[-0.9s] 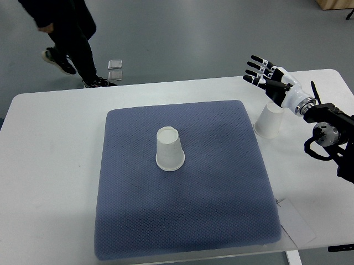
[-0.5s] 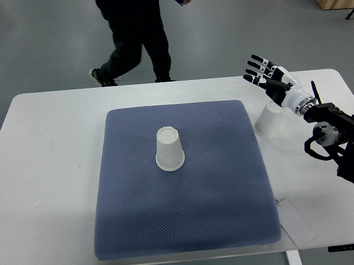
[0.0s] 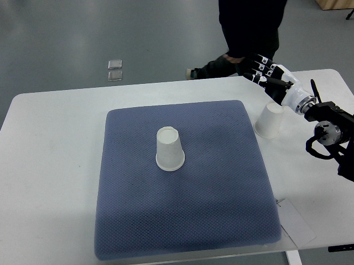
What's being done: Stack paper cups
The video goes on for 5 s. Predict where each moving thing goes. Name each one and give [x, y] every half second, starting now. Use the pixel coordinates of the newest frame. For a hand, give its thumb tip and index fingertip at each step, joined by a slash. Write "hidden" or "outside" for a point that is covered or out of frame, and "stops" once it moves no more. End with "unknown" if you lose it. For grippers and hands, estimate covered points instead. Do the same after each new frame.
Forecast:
white paper cup: [269, 120] [269, 120] [269, 120] [269, 120] [269, 120] [269, 120] [269, 121] [269, 124] [271, 121] [264, 71] [202, 74]
black and white robot hand: [259, 83]/[252, 55] [260, 83]/[252, 55] [278, 78]/[268, 48] [284, 87]/[276, 55] [276, 108]/[271, 74] [273, 119]/[267, 85] [271, 127]/[264, 94] [269, 132]/[260, 106] [269, 124]/[262, 107] [262, 73]/[255, 57] [201, 78]/[187, 62]

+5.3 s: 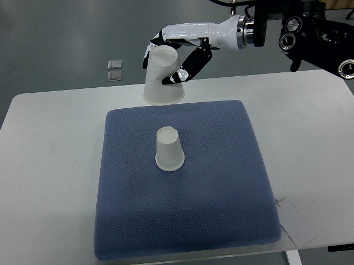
white paper cup: [163, 76] [165, 101] [168, 118] [165, 118] [167, 122] [164, 127] [167, 135] [169, 143] stops
black and white robot hand: [163, 82]/[144, 66] [164, 106]/[146, 93] [166, 123]/[148, 111] [164, 123]/[146, 112] [165, 127]/[148, 115] [162, 132]/[147, 120] [180, 109]/[167, 86] [198, 87]/[187, 52] [228, 77]/[225, 49] [252, 76]/[256, 57] [262, 78]/[268, 63]

